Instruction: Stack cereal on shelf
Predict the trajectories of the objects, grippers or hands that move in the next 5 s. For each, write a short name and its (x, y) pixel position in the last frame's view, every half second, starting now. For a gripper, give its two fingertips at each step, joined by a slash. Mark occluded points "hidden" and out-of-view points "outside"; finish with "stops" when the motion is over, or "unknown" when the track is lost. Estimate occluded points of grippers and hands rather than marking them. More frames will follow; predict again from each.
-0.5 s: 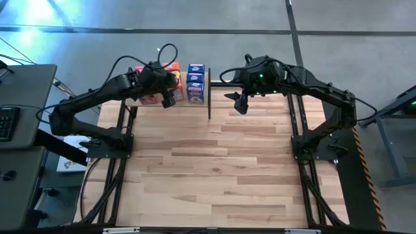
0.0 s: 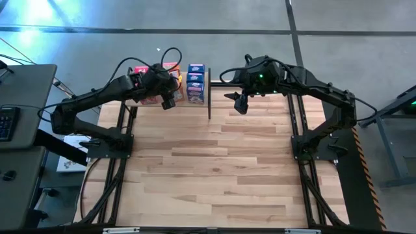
robot's left gripper: (172, 79)/(176, 89) (170, 81)/(173, 91) (169, 81)/(172, 90) (170, 81)/(172, 91) (169, 80)/(172, 90) (168, 77)/(172, 87) (163, 83)/(167, 94) (149, 94)/(152, 105) (157, 110)/(158, 121) (160, 122)/(160, 133) (156, 125)/(155, 136)
robot's right gripper: (225, 95)/(228, 85) (225, 95)/(228, 85) (225, 95)/(228, 85) (225, 95)/(228, 85) (225, 95)/(228, 85) (225, 95)/(228, 85) (227, 102)/(228, 92) (227, 103)/(229, 93) (234, 112)/(236, 102) (245, 125)/(245, 115) (251, 132)/(251, 123)

